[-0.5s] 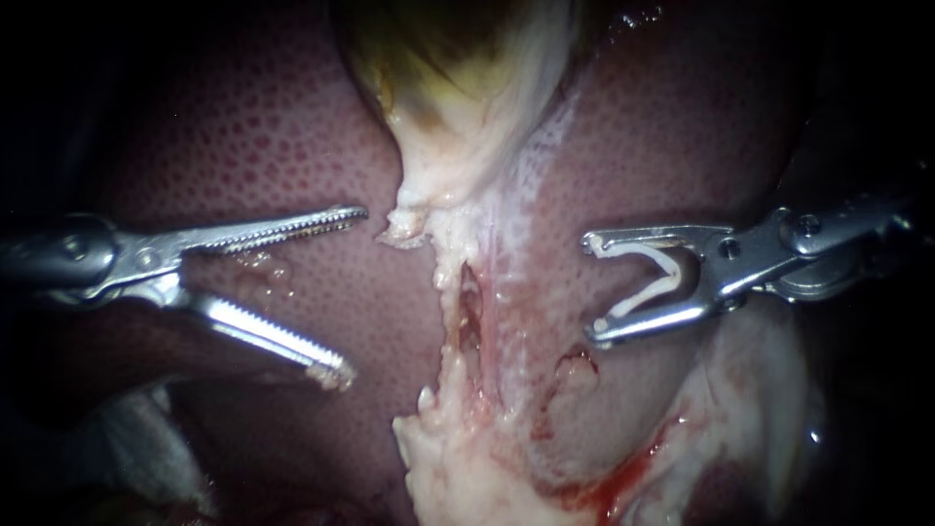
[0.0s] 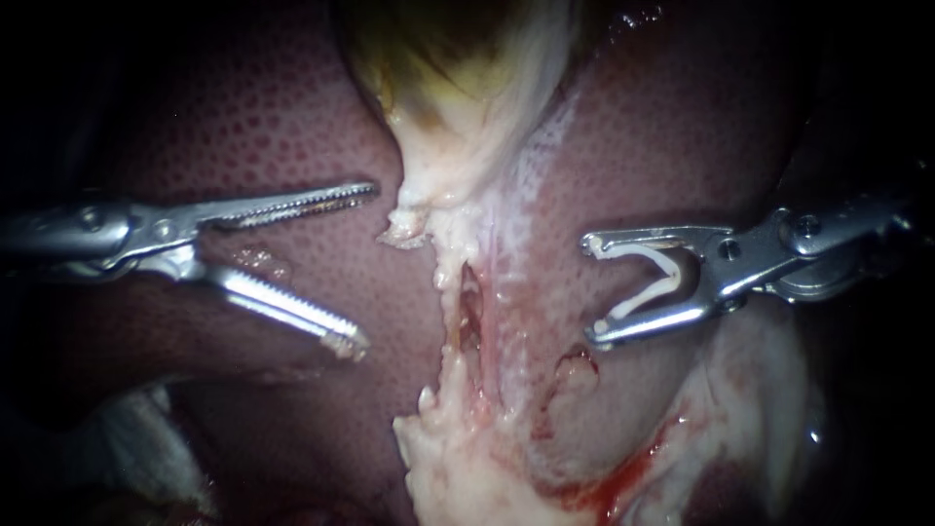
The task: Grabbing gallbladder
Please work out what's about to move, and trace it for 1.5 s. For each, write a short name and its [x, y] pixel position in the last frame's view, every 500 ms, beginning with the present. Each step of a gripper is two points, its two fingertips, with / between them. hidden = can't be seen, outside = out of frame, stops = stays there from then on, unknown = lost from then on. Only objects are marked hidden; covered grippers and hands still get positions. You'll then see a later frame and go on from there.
left gripper: [377, 188]/[365, 351] [431, 177]/[432, 259] [421, 189]/[423, 218] [395, 191]/[395, 208]

